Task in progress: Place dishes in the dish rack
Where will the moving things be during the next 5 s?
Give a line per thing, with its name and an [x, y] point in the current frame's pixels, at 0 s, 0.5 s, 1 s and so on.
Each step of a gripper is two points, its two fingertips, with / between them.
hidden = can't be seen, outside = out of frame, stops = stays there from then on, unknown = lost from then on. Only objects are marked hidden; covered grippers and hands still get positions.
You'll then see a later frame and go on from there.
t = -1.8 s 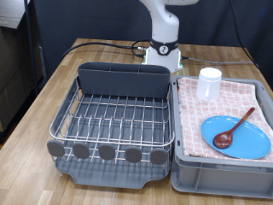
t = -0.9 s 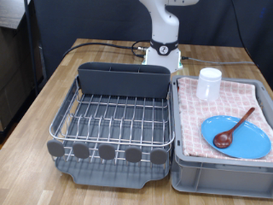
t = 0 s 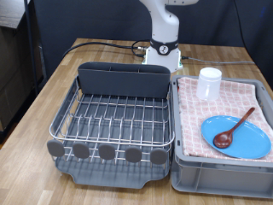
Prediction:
gripper: outside outside/[267, 0] [224, 30]/[258, 38] [227, 43]/[261, 50] [231, 73]/[265, 80] [229, 93]/[261, 100] [223, 108]/[254, 116] [221, 117]/[251, 126] [221, 122]/[251, 131] [230, 127]/[244, 131] [237, 127]/[240, 128]

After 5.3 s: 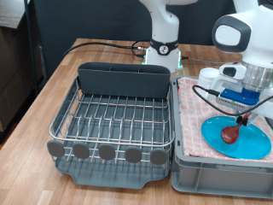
brown wooden spoon: [239, 125] [239, 107] [231, 90] [215, 79] [200, 68] [185, 62] [174, 54] [168, 48] [163, 47] [159, 48] [154, 48]
gripper: [239, 124]/[242, 125] [238, 108]/[241, 109] [229, 90]/[233, 91] [218, 83]/[221, 83] [207, 71]/[209, 72] [188, 65]/[189, 66] [174, 56]/[175, 58] [168, 51]/[168, 53] [161, 48]/[161, 49] [155, 50]/[155, 51] [152, 51]/[153, 52]

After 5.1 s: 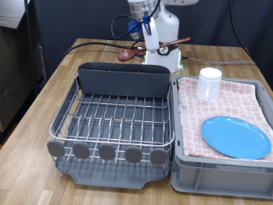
brown wooden spoon: [154, 48] [158, 48] [154, 54] [143, 66] [134, 75] stops
gripper: [153, 50]/[153, 51] [157, 51]/[158, 52] [153, 57]/[153, 58] [146, 64]/[146, 65] [143, 63]/[144, 70] [144, 60]/[144, 73] [148, 53]/[148, 65] [152, 39]/[154, 51] [154, 46]/[164, 60] [164, 58]/[183, 69] [176, 51]/[200, 62]

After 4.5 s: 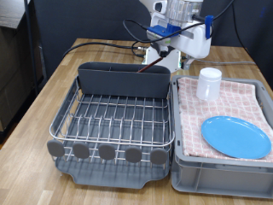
gripper: [164, 58]/[183, 69] [176, 51]/[200, 62] [201, 51]/[229, 61] [207, 71]/[237, 77] [204, 86]/[233, 91] [202, 93]/[230, 95] [201, 103]/[228, 105] [201, 110]/[227, 113] [201, 116]/[228, 119] [200, 120]/[226, 123] [203, 121]/[222, 123]

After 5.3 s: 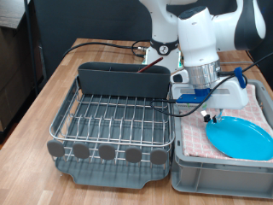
blue oval plate: [241, 138] [242, 138] [240, 137] [237, 132] [236, 119] [230, 107] [215, 100] [174, 86] [144, 76] [123, 70] [101, 64]
gripper: [208, 121]/[216, 122] [212, 122]/[212, 122] [208, 121]/[208, 121] [206, 112]/[206, 112] [207, 97]/[207, 97] [202, 81]/[203, 82] [192, 77]/[192, 77] [155, 61]/[155, 61] [131, 46]/[131, 47] [111, 42]/[111, 43] [76, 31]/[76, 31]

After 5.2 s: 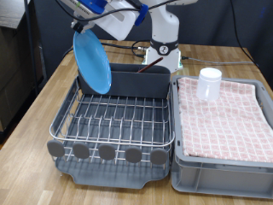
blue oval plate: [93, 61] [87, 57] [80, 52] [74, 63] [69, 77] [69, 87] [71, 94] [74, 101] [77, 103] [77, 106] [76, 108]
gripper: [75, 31]/[76, 31] [76, 27]/[77, 27] [69, 18]/[69, 18] [59, 27]/[60, 27] [56, 46]/[56, 47] [57, 62]/[57, 62] [57, 69]/[58, 69] [63, 73]/[63, 74] [67, 76]/[68, 76] [68, 72]/[79, 80] [72, 66]/[102, 76]

